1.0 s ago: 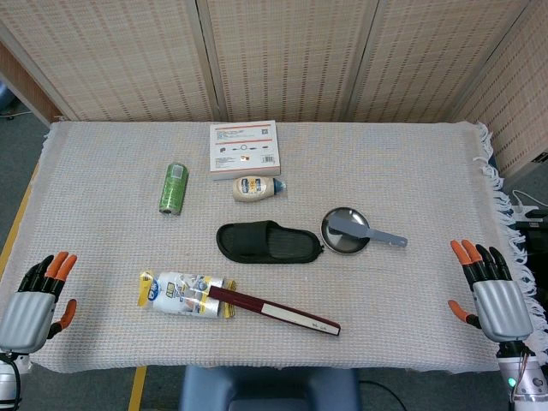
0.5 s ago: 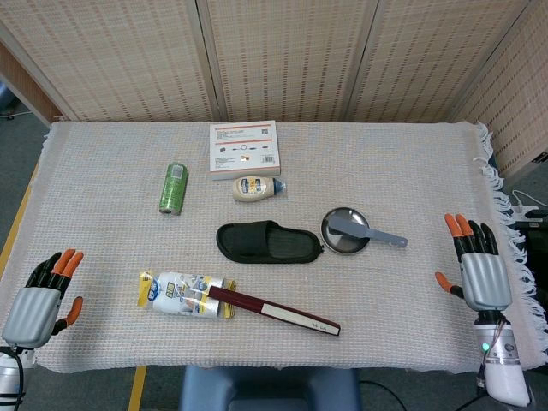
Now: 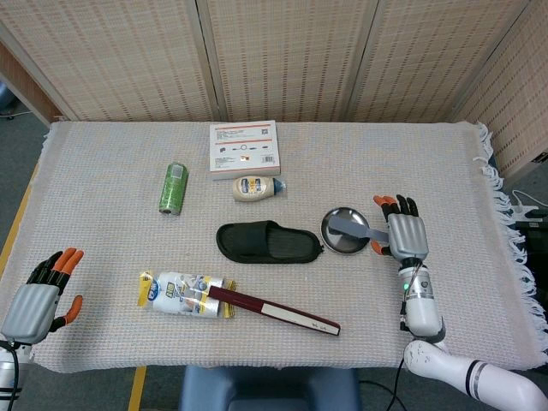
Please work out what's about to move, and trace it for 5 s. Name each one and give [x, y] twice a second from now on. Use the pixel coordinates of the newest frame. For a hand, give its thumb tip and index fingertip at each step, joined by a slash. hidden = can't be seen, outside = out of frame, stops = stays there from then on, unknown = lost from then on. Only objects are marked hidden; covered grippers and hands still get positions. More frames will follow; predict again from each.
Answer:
grey shoe brush: [367, 231] [367, 231] [367, 233] [368, 232] [369, 238] [363, 236] [348, 232] [330, 232] [323, 236] [315, 241] [309, 244]
right robot hand: [372, 241]/[375, 198] [350, 243]/[351, 210] [342, 242]/[344, 215] [342, 241]/[344, 222] [340, 241]/[346, 231] [337, 237]/[344, 234] [326, 235]/[334, 235] [311, 241]/[314, 235] [299, 246]/[298, 237] [288, 251]/[286, 241] [280, 254]/[278, 243]

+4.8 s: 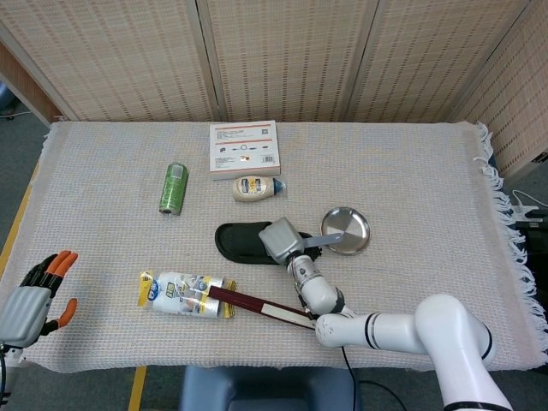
grey shoe brush: [303, 243] [317, 244] [308, 248] [315, 249] [316, 249] [328, 244] [355, 235] [370, 236] [369, 235] [369, 230] [369, 230]
right robot hand: [274, 255]/[272, 244] [289, 252]/[287, 241] [277, 258]/[276, 247] [284, 260]/[283, 248] [284, 260]/[283, 248] [295, 254]/[294, 242] [322, 244]/[322, 233] [339, 242]/[337, 232] [342, 244]/[337, 225] [349, 245]/[343, 214] [357, 248]/[351, 211]

